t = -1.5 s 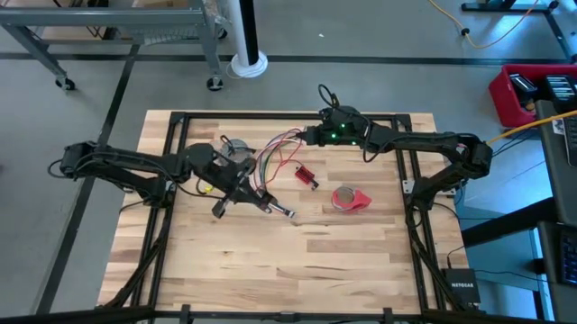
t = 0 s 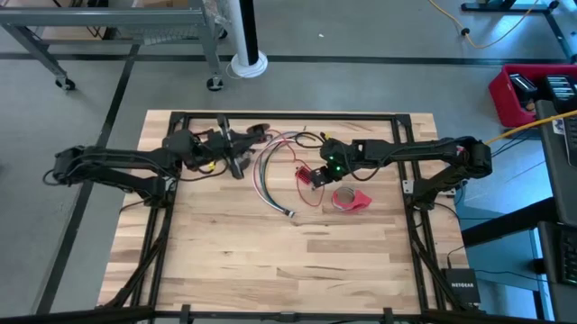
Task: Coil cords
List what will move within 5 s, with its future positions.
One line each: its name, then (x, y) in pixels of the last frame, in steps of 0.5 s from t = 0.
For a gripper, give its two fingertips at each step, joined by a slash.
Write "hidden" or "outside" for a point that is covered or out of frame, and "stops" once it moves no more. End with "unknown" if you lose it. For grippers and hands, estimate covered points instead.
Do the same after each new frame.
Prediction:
black wire spool: (258, 132) (250, 129) (243, 126) (236, 123) (232, 119) (229, 119) (223, 123) (224, 135) (246, 158) (273, 171) (287, 175)
thin red wire: (298, 172) (291, 167) (284, 163) (279, 161) (276, 163) (272, 165) (265, 168) (261, 176) (264, 184) (270, 191) (275, 194)
robot's left gripper: (260, 135)/(260, 135) (249, 119)/(249, 119) (241, 121)/(241, 121) (243, 124)/(243, 124) (239, 127)/(239, 127) (218, 122)/(218, 122) (218, 125)/(218, 125) (223, 139)/(223, 139) (241, 157)/(241, 157) (275, 172)/(275, 172) (288, 175)/(288, 175)
robot's right gripper: (319, 179)/(319, 179) (320, 180)/(320, 180) (320, 180)/(322, 180) (313, 183)/(317, 181) (316, 185)/(320, 183) (319, 167)/(323, 165) (356, 149)/(358, 147) (363, 155)/(364, 154) (352, 161)/(353, 160) (340, 149)/(341, 149) (327, 157)/(329, 158)

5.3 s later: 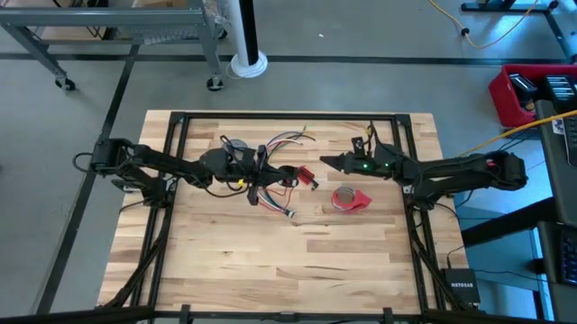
black wire spool: (288, 176) (288, 176) (288, 176) (287, 176) (287, 176) (287, 176) (287, 176) (287, 176) (287, 174) (290, 164) (299, 151)
thin red wire: (275, 194) (275, 195) (275, 195) (275, 195) (275, 195) (275, 195) (275, 195) (275, 195) (275, 195) (278, 191) (284, 185)
robot's left gripper: (288, 176)/(288, 176) (287, 175)/(287, 175) (287, 174)/(287, 174) (287, 174)/(287, 174) (287, 174)/(287, 174) (287, 174)/(287, 174) (287, 174)/(287, 174) (287, 174)/(287, 174) (287, 173)/(287, 173) (283, 151)/(282, 158) (286, 154)/(287, 161)
robot's right gripper: (319, 159)/(320, 159) (304, 170)/(303, 168) (303, 171)/(302, 169) (301, 174)/(300, 171) (301, 177)/(300, 174) (292, 178)/(292, 175) (292, 179)/(292, 178) (292, 178)/(292, 176) (292, 173)/(292, 173) (292, 168)/(292, 168) (317, 139)/(317, 139)

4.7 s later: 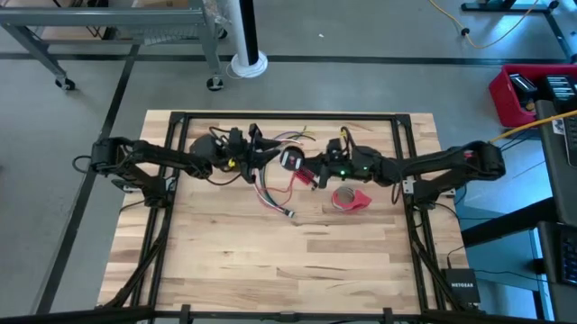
black wire spool: (292, 158) (303, 145) (314, 132) (318, 127) (319, 126) (319, 125) (321, 123) (313, 127) (310, 134) (311, 139) (312, 143)
thin red wire: (279, 189) (287, 183) (295, 177) (297, 174) (297, 174) (296, 173) (296, 172) (305, 181) (310, 189) (306, 188) (300, 185)
robot's left gripper: (281, 144)/(280, 151) (286, 159)/(287, 166) (286, 158)/(289, 165) (306, 157)/(309, 163) (315, 158)/(318, 164) (316, 160)/(318, 164) (317, 164)/(317, 164) (326, 176)/(326, 176) (329, 195)/(329, 195) (321, 194)/(321, 194) (311, 186)/(311, 186)
robot's right gripper: (299, 158)/(299, 158) (323, 132)/(323, 132) (322, 130)/(322, 130) (322, 131)/(322, 131) (323, 129)/(323, 129) (323, 129)/(323, 129) (324, 128)/(324, 128) (317, 131)/(317, 131) (316, 137)/(316, 137) (318, 140)/(318, 140) (319, 146)/(319, 146)

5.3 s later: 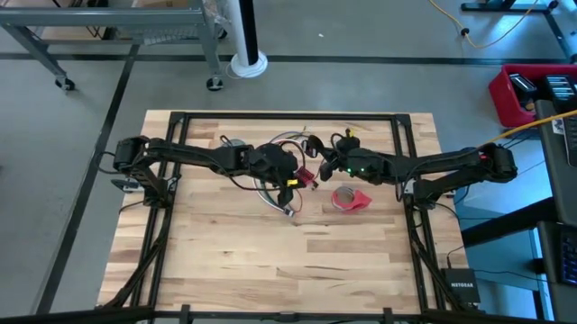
black wire spool: (312, 147) (312, 153) (312, 157) (312, 153) (313, 149) (313, 144) (315, 138) (316, 133) (317, 131) (317, 131) (318, 139)
thin red wire: (296, 183) (290, 178) (287, 174) (283, 170) (280, 165) (280, 163) (284, 164) (289, 165) (290, 166) (289, 167) (289, 171)
robot's left gripper: (306, 185)/(306, 185) (305, 173)/(305, 173) (302, 153)/(302, 153) (297, 139)/(297, 139) (273, 144)/(273, 144) (276, 154)/(276, 154) (293, 168)/(293, 168) (296, 174)/(296, 174) (297, 175)/(297, 175) (296, 174)/(297, 177) (272, 171)/(274, 175)
robot's right gripper: (320, 149)/(320, 149) (320, 155)/(320, 155) (319, 160)/(319, 160) (316, 167)/(316, 167) (320, 157)/(320, 157) (319, 145)/(319, 145) (324, 131)/(324, 131) (326, 128)/(326, 128) (327, 124)/(327, 124) (328, 123)/(328, 123) (329, 130)/(329, 130)

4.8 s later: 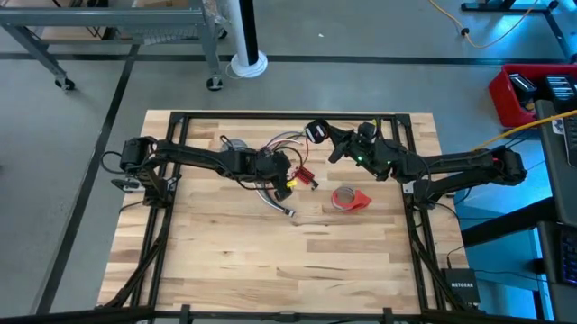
black wire spool: (317, 131) (320, 149) (322, 167) (321, 173) (320, 160) (318, 142) (312, 144) (309, 144) (309, 139) (304, 136) (301, 133)
thin red wire: (288, 167) (290, 176) (291, 185) (291, 186) (290, 181) (294, 176) stops
robot's left gripper: (285, 171)/(288, 176) (262, 166)/(263, 168) (230, 149)/(231, 150) (251, 161)/(252, 161) (262, 165)/(263, 167) (276, 170)/(276, 171) (294, 166)/(294, 168) (294, 165)/(295, 168) (294, 168)/(297, 178) stops
robot's right gripper: (328, 126)/(328, 126) (327, 150)/(327, 150) (329, 161)/(329, 161) (325, 163)/(325, 163) (325, 156)/(325, 156) (322, 136)/(322, 136) (316, 139)/(316, 139) (316, 138)/(316, 138) (322, 129)/(322, 129) (313, 130)/(313, 130) (311, 126)/(311, 126)

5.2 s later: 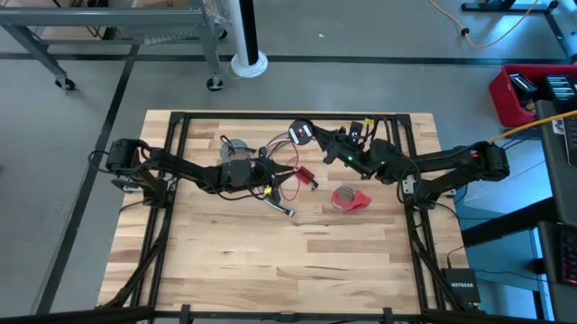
black wire spool: (301, 131) (300, 135) (300, 138) (300, 144) (303, 159) (305, 167) (306, 171) (307, 167) (307, 157) (307, 152) (307, 147)
thin red wire: (290, 175) (295, 178) (299, 182) (303, 185) (302, 188) (299, 185) (294, 181) (293, 181) (294, 182) (295, 181) (288, 168)
robot's left gripper: (295, 169)/(296, 172) (295, 171)/(295, 171) (313, 183)/(313, 183) (311, 182)/(311, 182) (311, 180)/(311, 180) (303, 170)/(303, 170) (293, 164)/(293, 164) (291, 166)/(291, 166) (292, 174)/(292, 174) (296, 174)/(296, 176) (293, 177)/(295, 182)
robot's right gripper: (310, 125)/(310, 125) (312, 125)/(312, 125) (311, 128)/(311, 128) (305, 141)/(305, 141) (307, 155)/(307, 155) (310, 159)/(310, 159) (311, 163)/(311, 163) (314, 159)/(314, 159) (315, 147)/(315, 147) (315, 142)/(315, 142) (316, 138)/(316, 138)

